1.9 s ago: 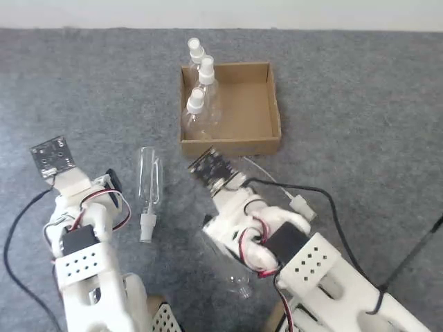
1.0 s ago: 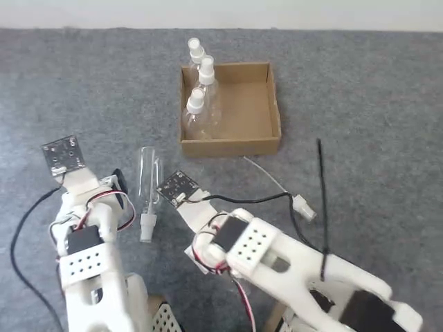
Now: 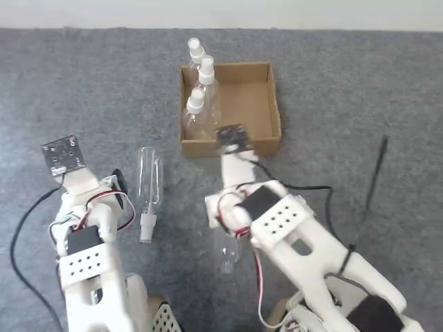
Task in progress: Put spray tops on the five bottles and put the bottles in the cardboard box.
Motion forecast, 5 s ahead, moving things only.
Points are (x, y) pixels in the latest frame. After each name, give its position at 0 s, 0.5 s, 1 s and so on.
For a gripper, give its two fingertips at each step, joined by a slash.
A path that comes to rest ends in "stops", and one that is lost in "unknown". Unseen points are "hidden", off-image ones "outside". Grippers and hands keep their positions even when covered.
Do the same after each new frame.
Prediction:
clear plastic bottle: (227, 230) (268, 193) (311, 172) (332, 174) (341, 186) (338, 202) (338, 217) (338, 223) stops
white spray top with tube: (289, 195) (289, 195) (289, 195) (289, 195) (287, 196) (282, 201) stops
right gripper: (212, 220)/(241, 216) (255, 174)/(286, 185) (307, 147)/(331, 172) (337, 152)/(353, 179) (348, 167)/(360, 193) (345, 181)/(360, 206) (343, 195)/(361, 221) (344, 199)/(367, 223) (346, 202)/(375, 213) (346, 213)/(376, 206) (348, 228)/(368, 203)

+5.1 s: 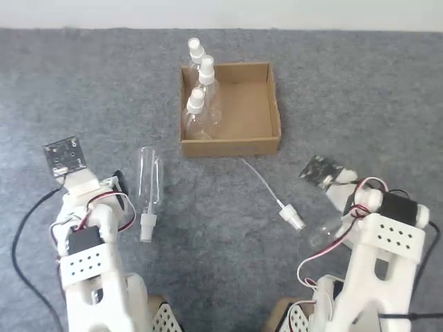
right gripper: (349, 231)/(365, 203) (339, 238)/(339, 204) (336, 236)/(335, 209) (334, 230)/(350, 200) (331, 225)/(365, 190) (323, 218)/(352, 190) (324, 218)/(348, 184) (326, 221)/(348, 186) (328, 226)/(348, 194) (329, 230)/(348, 202) (327, 230)/(349, 204)

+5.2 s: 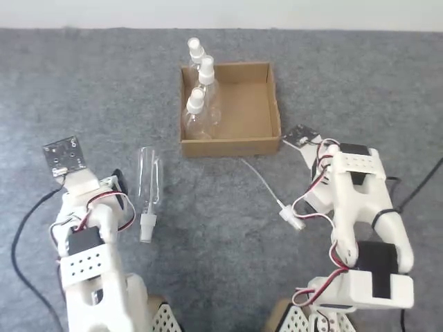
clear plastic bottle: (341, 220) (341, 220) (341, 220) (341, 220) (341, 220) (342, 218) (337, 207) (344, 198) (366, 204) (379, 206) (387, 207)
left gripper: (87, 179)/(117, 169) (87, 179)/(117, 169) (87, 179)/(117, 169) (87, 179)/(117, 169) (87, 179)/(117, 169) (87, 179)/(117, 169) (87, 179)/(117, 169) (89, 177)/(119, 170) (98, 172)/(129, 167) (140, 164)/(171, 166) (190, 158)/(219, 167)
right gripper: (327, 230)/(350, 205) (322, 225)/(345, 202) (323, 227)/(342, 201) (327, 227)/(343, 204) (327, 227)/(343, 204) (326, 221)/(346, 203) (320, 205)/(345, 194) (329, 188)/(357, 187) (353, 191)/(381, 196) (369, 191)/(397, 201) (378, 192)/(405, 204)

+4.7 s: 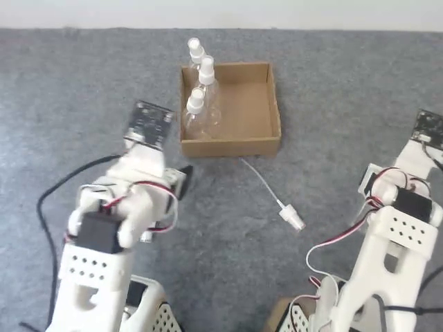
white spray top with tube: (280, 203) (280, 203) (280, 203) (279, 203) (279, 204) (271, 222) (271, 224) (271, 224) (271, 224) (264, 232) (259, 228)
left gripper: (159, 160)/(190, 166) (205, 156)/(233, 168) (235, 168)/(260, 183) (254, 174)/(276, 192) (255, 176)/(276, 196) (242, 194)/(260, 214) (238, 199)/(254, 221) (246, 202)/(264, 225) (267, 212)/(280, 239) (274, 217)/(286, 246) (275, 220)/(280, 234)
right gripper: (373, 191)/(401, 202) (381, 192)/(408, 205) (381, 192)/(408, 205) (381, 192)/(408, 205) (381, 192)/(408, 205) (383, 192)/(410, 206) (392, 193)/(418, 208) (401, 197)/(425, 213) stops

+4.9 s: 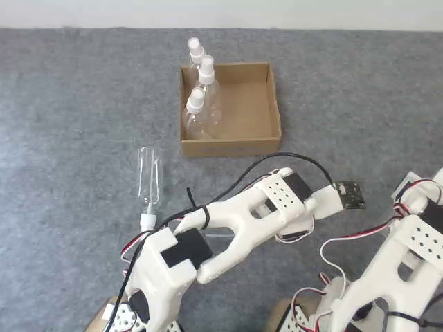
clear plastic bottle: hidden hidden (389, 204) (353, 180) (305, 161) (251, 151) (225, 168) (206, 182) (197, 190) (193, 194) (193, 194)
white spray top with tube: (262, 229) (246, 225) (206, 220) (173, 199) (149, 172) (127, 142) (112, 129) (106, 116) (113, 112) (119, 112) (136, 118)
left gripper: (279, 219)/(284, 233) (258, 222)/(264, 237) (221, 210)/(230, 222) (195, 180)/(208, 188) (163, 152)/(181, 156) (115, 127)/(143, 126) (93, 113)/(125, 107) (87, 106)/(116, 93) (93, 102)/(120, 88) (98, 101)/(125, 88) (116, 105)/(142, 94)
right gripper: (403, 197)/(428, 214) (399, 195)/(424, 212) (383, 185)/(410, 199) (338, 163)/(370, 167) (285, 150)/(322, 144) (230, 147)/(267, 127) (204, 168)/(235, 144) (185, 183)/(210, 156) (175, 190)/(199, 163) (170, 195)/(192, 167) (170, 194)/(192, 167)

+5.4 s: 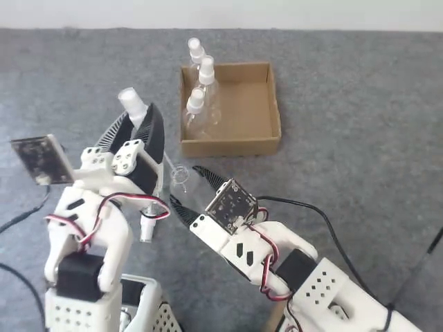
clear plastic bottle: (193, 194) (195, 192) (197, 190) (196, 188) (195, 187) (198, 187) (199, 189) (225, 172) (232, 132) (238, 92) (244, 61)
white spray top with tube: (147, 127) (164, 146) (181, 165) (181, 163) (181, 162) (190, 164) (194, 170) (221, 150) (230, 110) (239, 70) (246, 37)
left gripper: (127, 111)/(152, 103) (143, 117)/(176, 114) (159, 123)/(200, 124) (115, 126)/(157, 121) (113, 133)/(151, 126) (141, 140)/(176, 142) (136, 143)/(172, 142) (75, 147)/(111, 135) (75, 160)/(109, 146) (75, 172)/(108, 158) (75, 182)/(107, 167)
right gripper: (170, 194)/(192, 167) (173, 193)/(196, 165) (176, 192)/(199, 163) (175, 189)/(198, 161) (174, 187)/(197, 160) (176, 185)/(201, 158) (175, 185)/(201, 158) (204, 167)/(233, 145) (212, 129)/(242, 112) (221, 90)/(252, 79) (228, 59)/(259, 53)

